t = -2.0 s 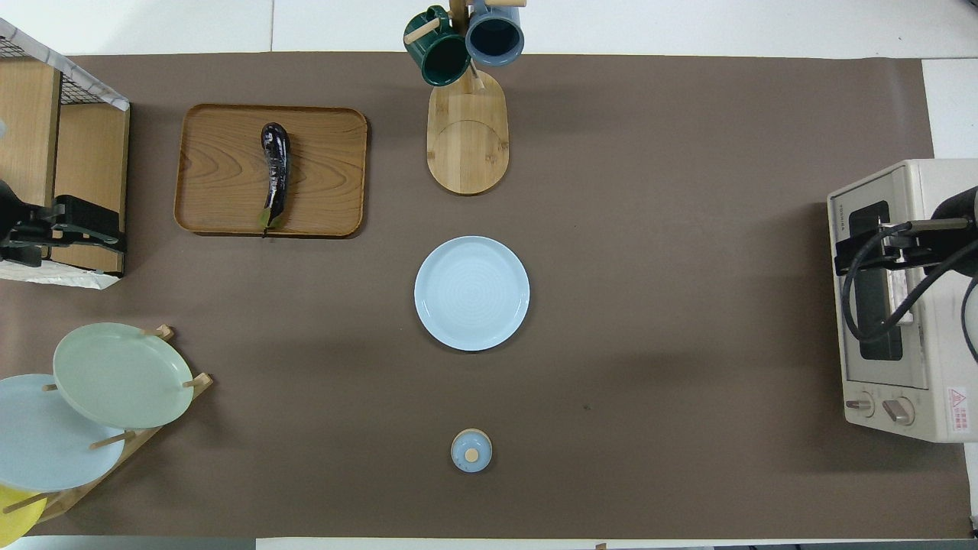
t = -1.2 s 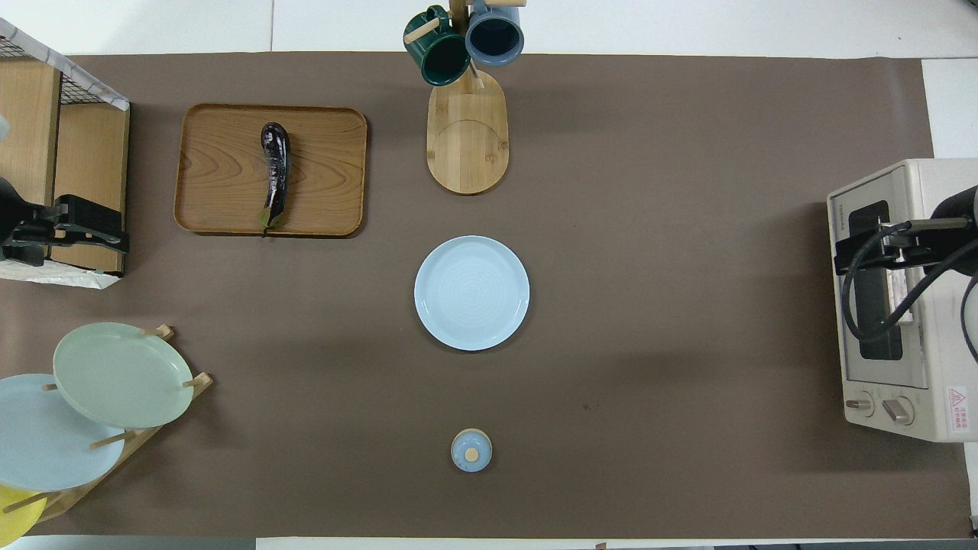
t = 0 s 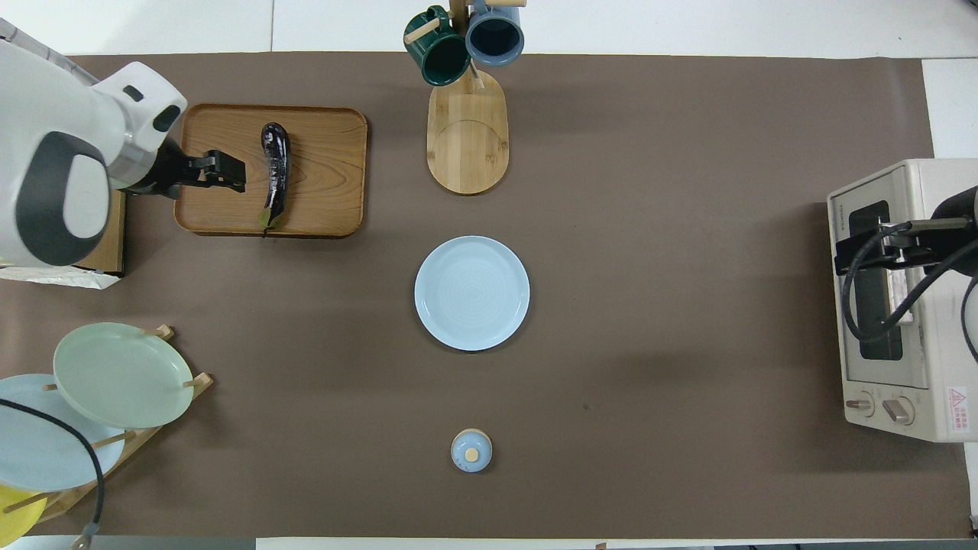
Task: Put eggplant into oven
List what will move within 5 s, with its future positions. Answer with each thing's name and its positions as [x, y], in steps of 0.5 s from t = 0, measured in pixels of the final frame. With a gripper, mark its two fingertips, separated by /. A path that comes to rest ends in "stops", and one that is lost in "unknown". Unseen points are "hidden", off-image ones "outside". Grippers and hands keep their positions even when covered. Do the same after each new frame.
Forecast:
purple eggplant: [275, 174] [275, 174] [275, 174] [276, 173] [302, 184] [395, 241] [466, 288] [476, 291] stops
oven door with glass window: [877, 280] [877, 280] [877, 280] [877, 280] [877, 280] [877, 280] [877, 280] [877, 280] [875, 280] [855, 280] [823, 283]
robot's left gripper: [235, 182]/[174, 189] [305, 189]/[253, 192] [309, 195]/[259, 198] [292, 194]/[275, 195] [293, 187]/[277, 189] [432, 269]/[413, 272] [492, 312]/[476, 313] [493, 313]/[477, 313] [468, 272]/[412, 278] [357, 221]/[296, 233] [178, 226]/[108, 235]
robot's right gripper: [926, 264]/[843, 265] [927, 267]/[844, 268] [922, 265]/[875, 263] [888, 266]/[887, 265] [897, 262]/[897, 262] [908, 267]/[907, 267] [915, 276]/[914, 276] [892, 274]/[892, 274] [885, 278]/[884, 278] [853, 279]/[853, 279] [779, 282]/[778, 282]

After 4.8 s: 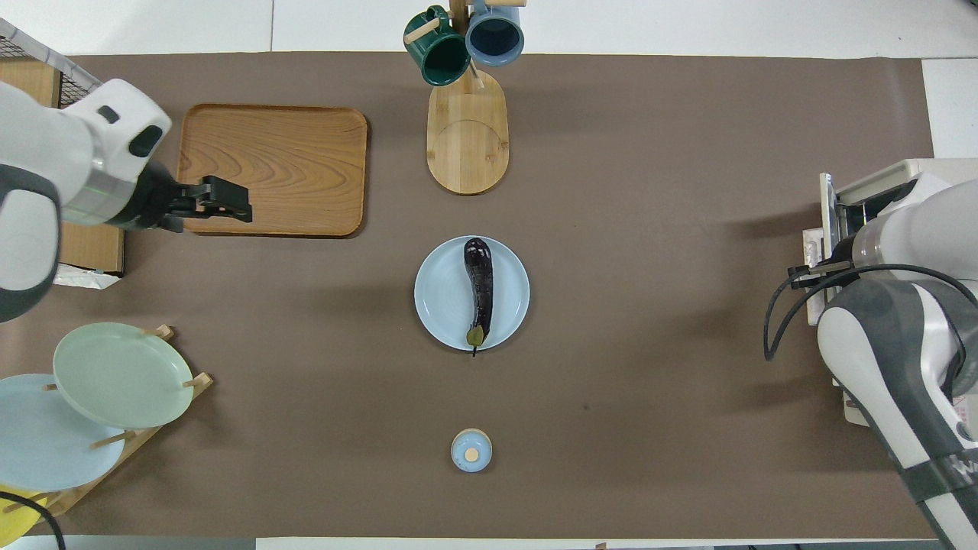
purple eggplant: [480, 290] [480, 290] [480, 290] [480, 290] [480, 290] [480, 290] [480, 290] [482, 290] [487, 289] [583, 247] [698, 228]
light blue plate: [472, 293] [472, 293] [472, 293] [472, 293] [472, 293] [472, 293] [472, 293] [476, 293] [482, 291] [577, 249] [697, 232]
oven door with glass window: [836, 281] [808, 284] [799, 285] stops
robot's left gripper: [240, 211]/[176, 221] [164, 258]/[89, 265] [165, 266]/[87, 271] [161, 246]/[82, 251] [163, 253]/[85, 257] [166, 257]/[88, 260] [162, 256]/[84, 260] stops
robot's right gripper: [804, 281]/[803, 281] [759, 282]/[758, 282] [736, 285]/[736, 285] [708, 276]/[707, 276] [555, 259]/[553, 260] [423, 274]/[401, 276] [409, 282]/[390, 286] [423, 293]/[405, 296] [430, 296]/[427, 296] [512, 257]/[511, 257] [658, 256]/[656, 256]

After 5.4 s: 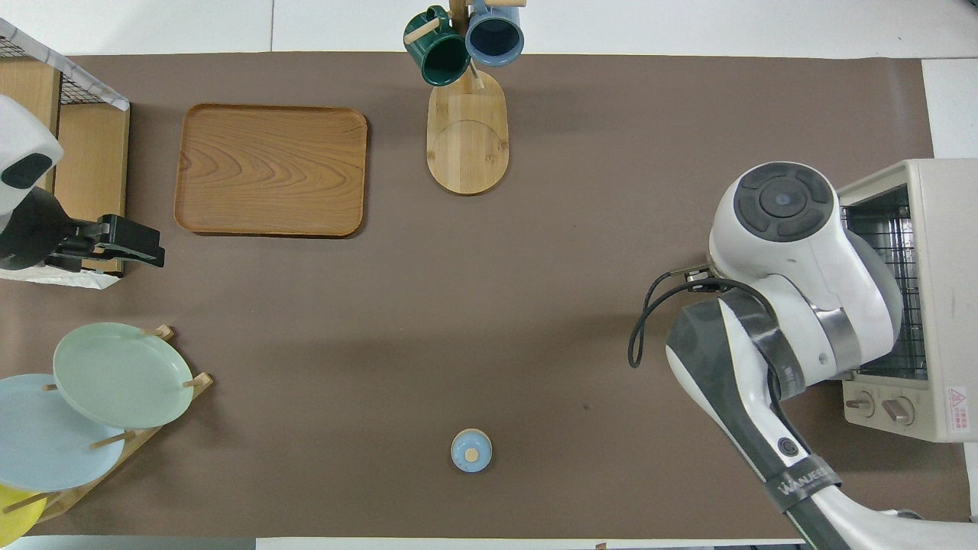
oven door with glass window: [793, 287] [793, 287] [793, 287] [793, 287] [793, 287] [793, 287] [793, 287] [793, 287] [794, 287] [798, 286] [850, 280]
robot's right gripper: [731, 283]/[729, 283] [790, 282]/[788, 282] [809, 285]/[807, 285] [820, 289]/[819, 290] [822, 292]/[805, 296] [818, 276]/[802, 281] [723, 270]/[722, 271] [712, 286]/[712, 286] [722, 299]/[721, 299] [738, 292]/[738, 292] [834, 267]/[833, 267]

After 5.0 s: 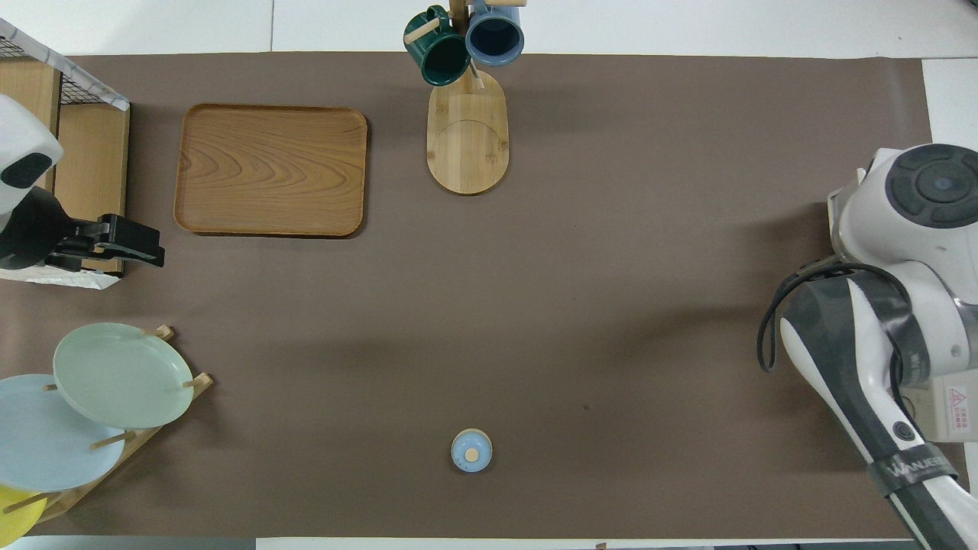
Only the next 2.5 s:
oven door with glass window: [856, 280] [877, 280] stops
robot's right gripper: [845, 266]/[845, 266] [889, 268]/[888, 268] [882, 249]/[848, 261] [906, 241]/[830, 264] [936, 233]/[856, 251] [966, 230]/[883, 243]

